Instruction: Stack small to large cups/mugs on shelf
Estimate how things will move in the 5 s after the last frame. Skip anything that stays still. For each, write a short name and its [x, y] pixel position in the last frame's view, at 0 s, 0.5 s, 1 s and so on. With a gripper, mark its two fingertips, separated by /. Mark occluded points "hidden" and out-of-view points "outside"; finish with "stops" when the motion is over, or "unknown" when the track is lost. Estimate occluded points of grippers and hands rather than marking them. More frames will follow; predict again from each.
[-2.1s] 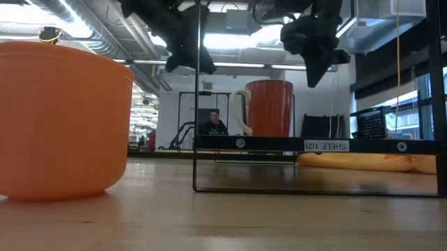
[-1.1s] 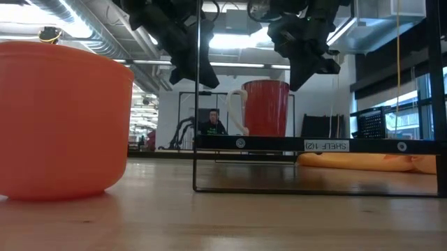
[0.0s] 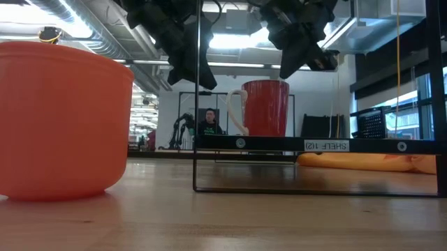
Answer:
robot's left gripper: [214, 87]/[215, 86] [213, 88]/[215, 86] [213, 88]/[215, 86] [213, 88]/[215, 86] [214, 86]/[215, 84] [218, 85]/[219, 83] [232, 92]/[234, 89] [231, 95]/[233, 93] [228, 98]/[229, 96] [226, 96]/[228, 94] [222, 80]/[224, 78]
robot's right gripper: [282, 77]/[282, 77] [277, 88]/[277, 88] [274, 88]/[275, 88] [274, 89]/[275, 90] [276, 83]/[277, 84] [276, 83]/[277, 84] [278, 84]/[278, 85] [277, 84]/[278, 85] [278, 85]/[279, 85] [288, 58]/[289, 59] [351, 18]/[352, 19]

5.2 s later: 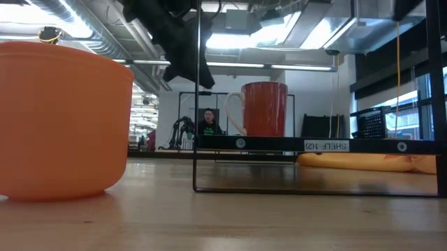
robot's left gripper: [211, 86]/[213, 84] [209, 78]/[211, 76] [209, 76]/[210, 73] [212, 70]/[213, 67] [218, 63]/[218, 60] [232, 45]/[233, 41] [232, 45]/[234, 41] [232, 48]/[234, 45] [232, 48]/[233, 45] [229, 40]/[229, 36] [224, 40]/[224, 36]
robot's right gripper: [397, 18]/[399, 19] outside outside outside outside outside outside outside outside outside outside

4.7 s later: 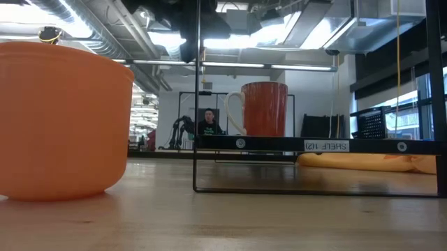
robot's left gripper: [229, 37]/[229, 33] [220, 42]/[220, 38] [217, 45]/[217, 41] [218, 48]/[218, 44] stops

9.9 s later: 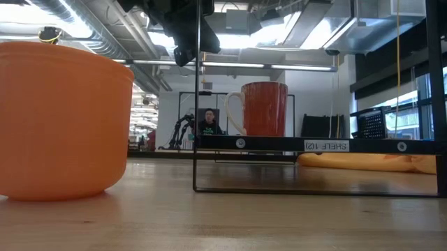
blue and white floral mug: hidden [444, 130] [438, 133] [424, 135] [407, 135] [401, 136] [403, 137] stops
robot's left gripper: [219, 51]/[219, 48] [218, 52]/[218, 48] [217, 54]/[217, 51] [217, 60]/[218, 57] [217, 61]/[218, 58] [217, 61]/[218, 58] [217, 61]/[218, 58] [217, 60]/[217, 57] [214, 60]/[215, 57] [214, 60]/[214, 57] [210, 64]/[210, 61]
robot's right gripper: outside outside outside outside [424, 102]/[426, 102] [412, 104]/[423, 103] [386, 81]/[399, 81] [396, 86]/[414, 84] [374, 87]/[391, 89] [352, 90]/[370, 94] [355, 99]/[373, 102]

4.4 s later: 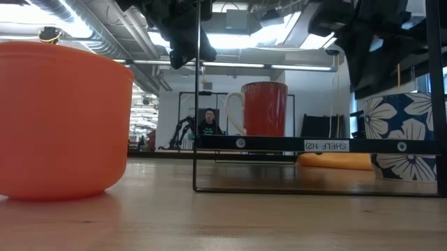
blue and white floral mug: [404, 137] [405, 137] [406, 137] [407, 137] [406, 138] [410, 138] [419, 138] [425, 138] stops
robot's right gripper: [354, 86]/[372, 90] [355, 99]/[374, 101] [359, 108]/[377, 110] [369, 108]/[372, 108] [374, 108]/[377, 108] [398, 106]/[398, 106] outside outside outside [407, 56]/[414, 58] [389, 82]/[402, 83]

